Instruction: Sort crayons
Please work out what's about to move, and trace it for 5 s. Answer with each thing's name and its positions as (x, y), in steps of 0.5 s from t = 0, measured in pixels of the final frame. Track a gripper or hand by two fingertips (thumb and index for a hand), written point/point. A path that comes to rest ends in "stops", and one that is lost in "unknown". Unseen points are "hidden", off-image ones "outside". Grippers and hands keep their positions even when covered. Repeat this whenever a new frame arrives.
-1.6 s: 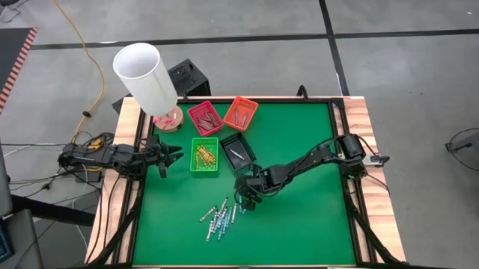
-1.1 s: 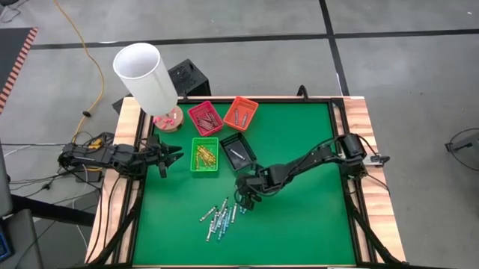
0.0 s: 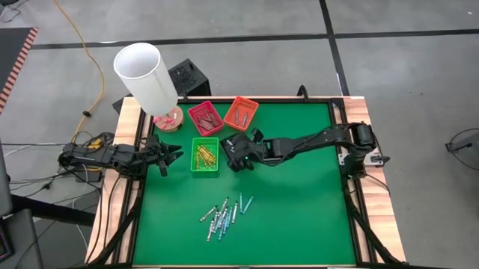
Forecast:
robot's right gripper: (233, 146)/(233, 146) (233, 148)/(233, 148) (235, 149)/(235, 149) (236, 150)/(237, 150) (231, 149)/(233, 147) (227, 164)/(228, 161) (246, 207)/(245, 204) (247, 209)/(246, 205) (247, 208)/(245, 205) (249, 210)/(248, 207) (249, 209)/(249, 208)

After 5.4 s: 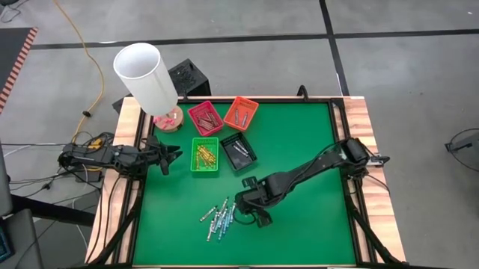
robot's right gripper: (248, 207)/(248, 206) (242, 184)/(242, 184) (236, 166)/(236, 166) (228, 140)/(228, 139) (230, 113)/(230, 113) (239, 104)/(239, 104) (241, 103)/(241, 103) (237, 104)/(237, 104) (239, 106)/(239, 106) stops

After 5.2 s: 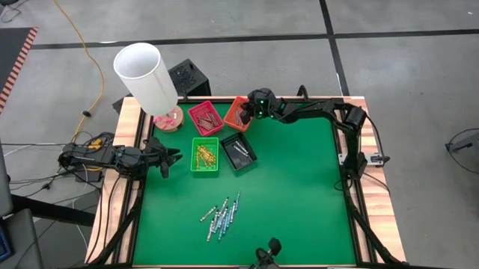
robot's right gripper: (241, 106)/(243, 104) (240, 106)/(244, 103) (227, 113)/(229, 107) (220, 177)/(220, 169) (223, 194)/(223, 187) (219, 200)/(219, 193) (223, 206)/(222, 199) (226, 211)/(225, 204) (238, 204)/(235, 198) (238, 203)/(234, 198) (237, 200)/(232, 194)

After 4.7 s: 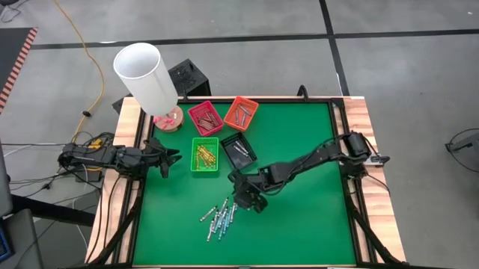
robot's right gripper: (237, 200)/(232, 195) (237, 202)/(232, 197) (239, 201)/(235, 197) (234, 200)/(230, 194) (225, 196)/(227, 190) (231, 197)/(234, 191) (231, 197)/(234, 191) (231, 194)/(234, 188) (231, 198)/(235, 192) (231, 201)/(234, 195) (236, 200)/(236, 199)

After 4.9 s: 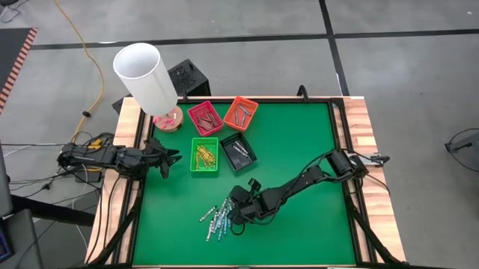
human hand: outside outside outside outside outside outside (278, 265)/(270, 249) (275, 266)/(266, 250) (272, 266)/(263, 252) (269, 267)/(260, 253) (268, 268)/(259, 256)
robot's right gripper: (236, 200)/(237, 199) (231, 196)/(231, 195) (221, 164)/(221, 164) (233, 123)/(233, 123) (236, 107)/(236, 107) (241, 107)/(241, 107) (246, 109)/(246, 109) (242, 117)/(242, 117) (242, 119)/(242, 119) (242, 119)/(242, 117) (238, 112)/(237, 109)

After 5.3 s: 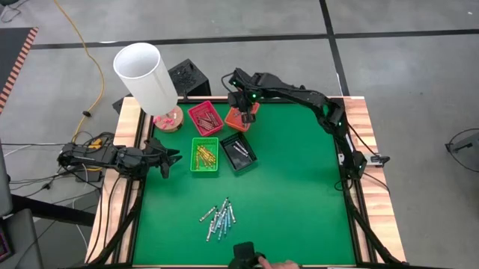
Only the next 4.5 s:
robot's right gripper: (238, 110)/(238, 106) (217, 159)/(215, 155) (194, 206)/(191, 202) (200, 211)/(198, 206) (204, 214)/(202, 209) (203, 217)/(201, 213) (206, 215)/(203, 211) (206, 214)/(204, 210) (203, 213)/(201, 209) (202, 214)/(200, 211)

